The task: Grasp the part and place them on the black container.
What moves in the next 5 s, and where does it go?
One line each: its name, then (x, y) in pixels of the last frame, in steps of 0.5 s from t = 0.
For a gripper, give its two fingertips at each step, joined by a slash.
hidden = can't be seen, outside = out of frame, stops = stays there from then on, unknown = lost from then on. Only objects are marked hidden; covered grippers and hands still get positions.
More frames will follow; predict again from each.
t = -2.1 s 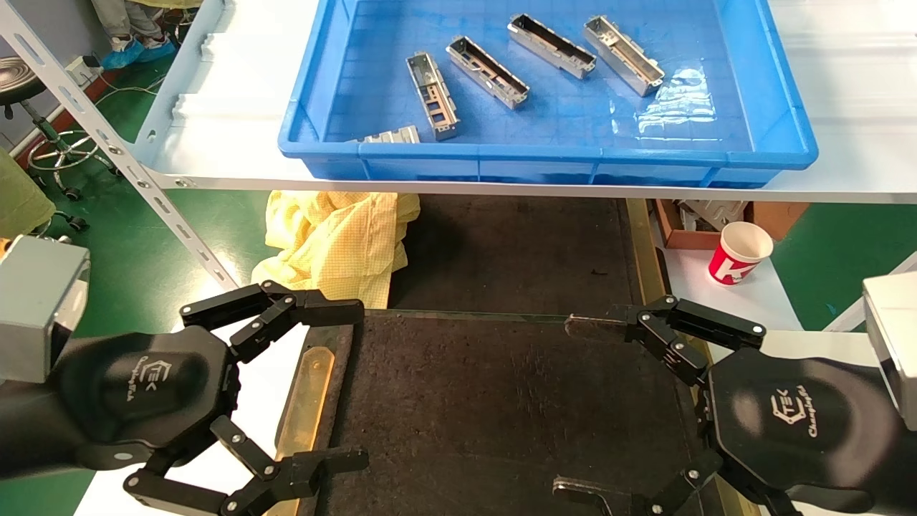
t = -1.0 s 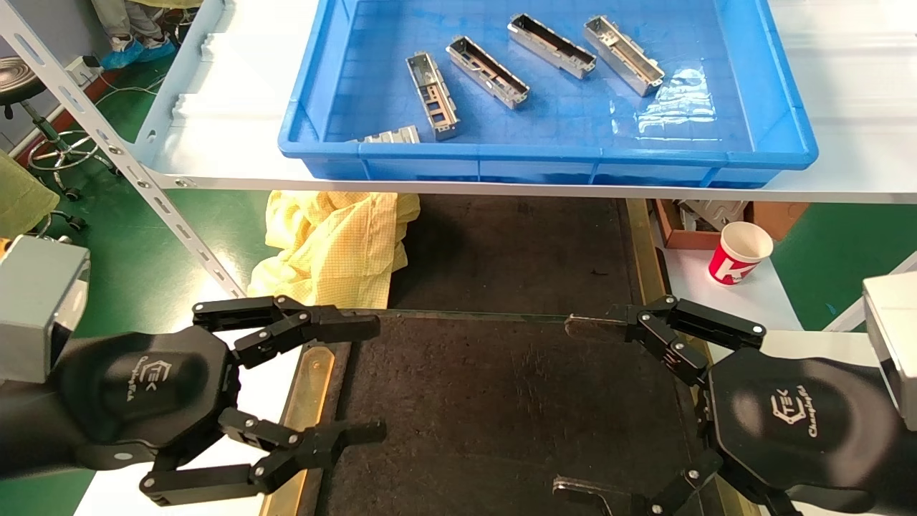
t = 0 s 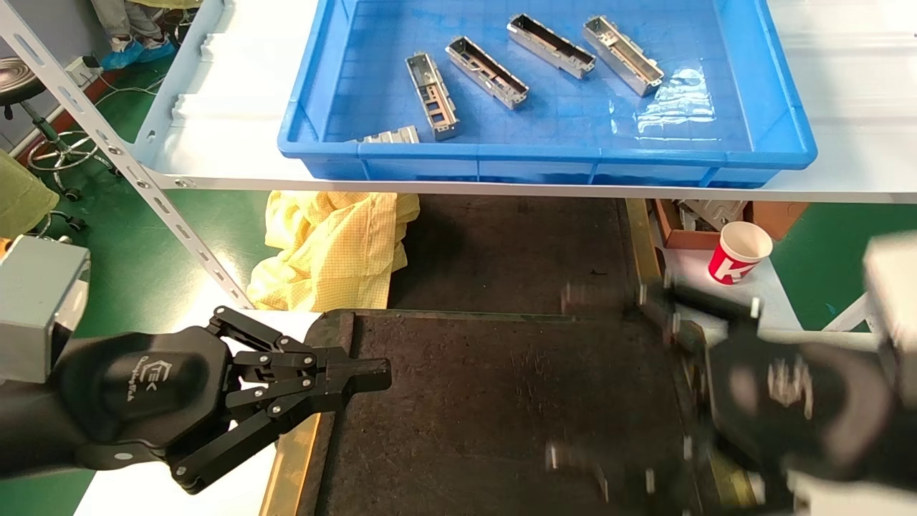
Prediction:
slotted metal housing: (552, 46) (552, 46) (552, 46) (552, 46) (552, 46) (552, 46) hidden hidden hidden (459, 126) (447, 217)
robot's left gripper: (351, 369)/(351, 360) (351, 367)/(351, 361) (351, 367)/(351, 361) (351, 367)/(351, 361) (351, 367)/(351, 361) (351, 367)/(351, 361) (351, 367)/(351, 361) (351, 368)/(351, 361) (349, 383)/(349, 348) (339, 409)/(341, 327) (327, 428)/(331, 314)
robot's right gripper: (570, 369)/(583, 260) (523, 127)/(558, 64) (515, 38)/outside (524, 50)/(570, 7) (530, 63)/(576, 25) (533, 57)/(574, 28) (536, 53)/(559, 37) (544, 7)/outside (519, 8)/outside (485, 125)/(489, 110) (464, 217)/(467, 202)

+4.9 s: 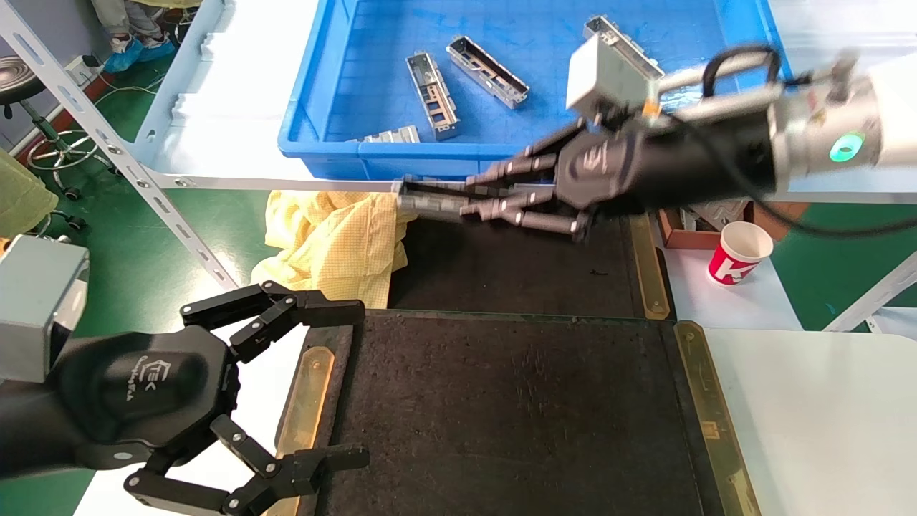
slotted metal housing: (450, 201) (433, 278) (416, 333) (412, 348) (408, 363) (395, 378) (388, 388) stops
robot's right gripper: (468, 200)/(472, 185) (449, 281)/(451, 266) (425, 347)/(427, 333) (425, 357)/(428, 344) (408, 370)/(411, 357) (390, 390)/(393, 377) (388, 400)/(391, 387) (385, 394)/(389, 375) (380, 374)/(389, 334) (381, 375)/(395, 316) (387, 375)/(408, 309)

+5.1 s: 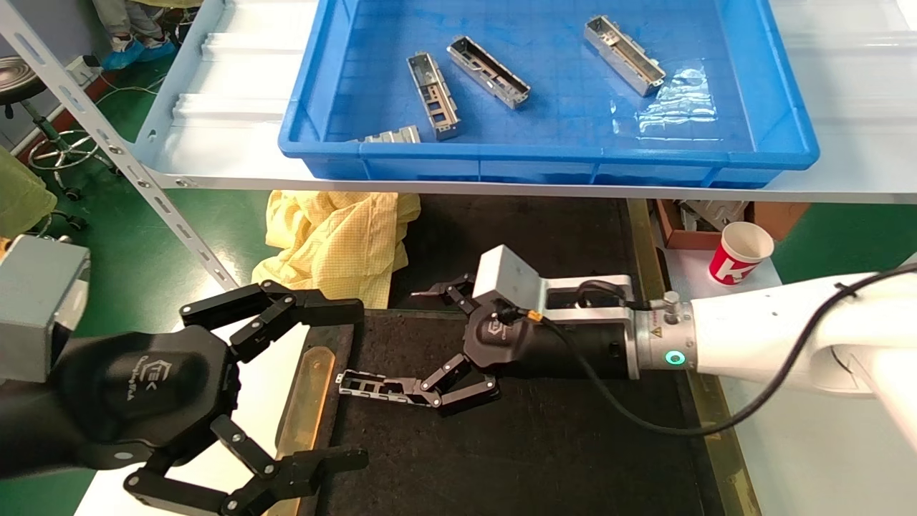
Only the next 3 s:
robot's right gripper: (392, 373)/(413, 307) (433, 366)/(456, 294) (498, 383)/(516, 295) (571, 453)/(577, 330) (588, 477)/(590, 343) (583, 468)/(586, 338) (581, 466)/(585, 337)

